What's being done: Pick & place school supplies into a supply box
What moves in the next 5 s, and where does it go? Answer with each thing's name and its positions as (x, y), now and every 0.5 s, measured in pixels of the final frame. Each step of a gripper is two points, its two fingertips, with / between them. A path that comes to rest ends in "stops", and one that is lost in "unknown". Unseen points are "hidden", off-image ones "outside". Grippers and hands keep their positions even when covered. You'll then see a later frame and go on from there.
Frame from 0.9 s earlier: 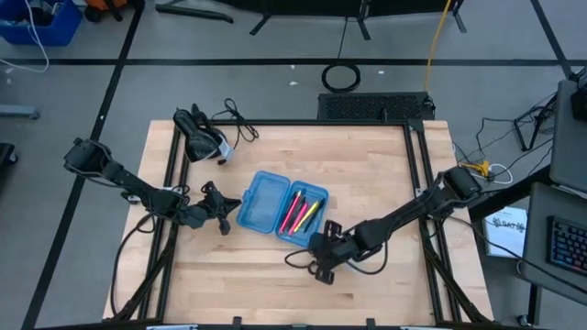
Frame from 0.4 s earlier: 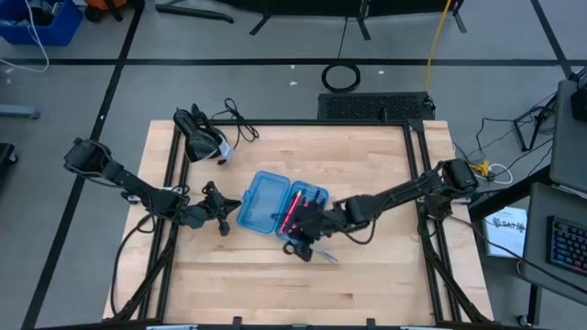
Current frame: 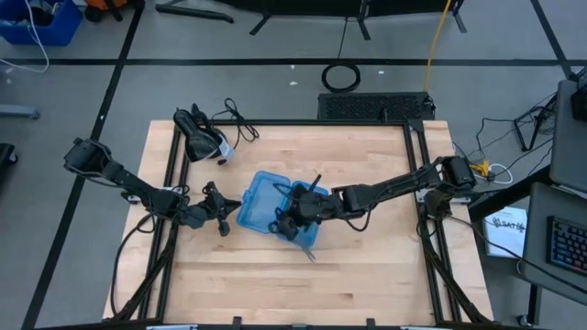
black-handled scissors: (297, 237) (292, 205) (299, 208) (301, 213) (304, 217) stops
robot's left gripper: (242, 203)/(242, 205) (242, 205)/(242, 207) (242, 207)/(243, 209) (242, 207)/(243, 209) (242, 210)/(242, 212) (242, 210)/(242, 212) (242, 210)/(242, 212) (243, 212)/(243, 214) (244, 216)/(244, 217) (245, 225)/(245, 227) (239, 211)/(239, 211)
robot's right gripper: (276, 216)/(276, 215) (289, 181)/(289, 181) (303, 183)/(303, 183) (304, 191)/(304, 191) (307, 200)/(307, 200) (297, 197)/(303, 199) (292, 198)/(299, 198) (301, 200)/(308, 202) (299, 197)/(308, 197) (296, 225)/(299, 220) (328, 208)/(328, 208)

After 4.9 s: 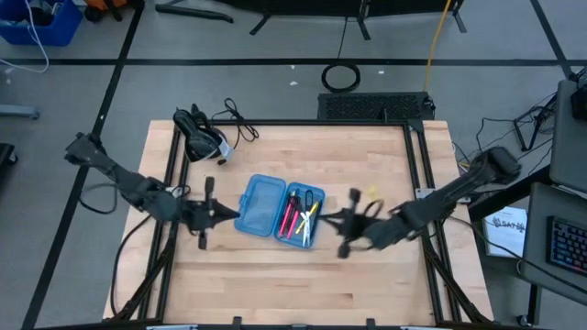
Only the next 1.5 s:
robot's left gripper: (243, 215)/(242, 215) (225, 189)/(225, 189) (226, 203)/(226, 203) (228, 205)/(228, 205)
robot's right gripper: (318, 216)/(318, 216) (354, 195)/(354, 195) (359, 200)/(359, 200) (361, 198)/(361, 198)

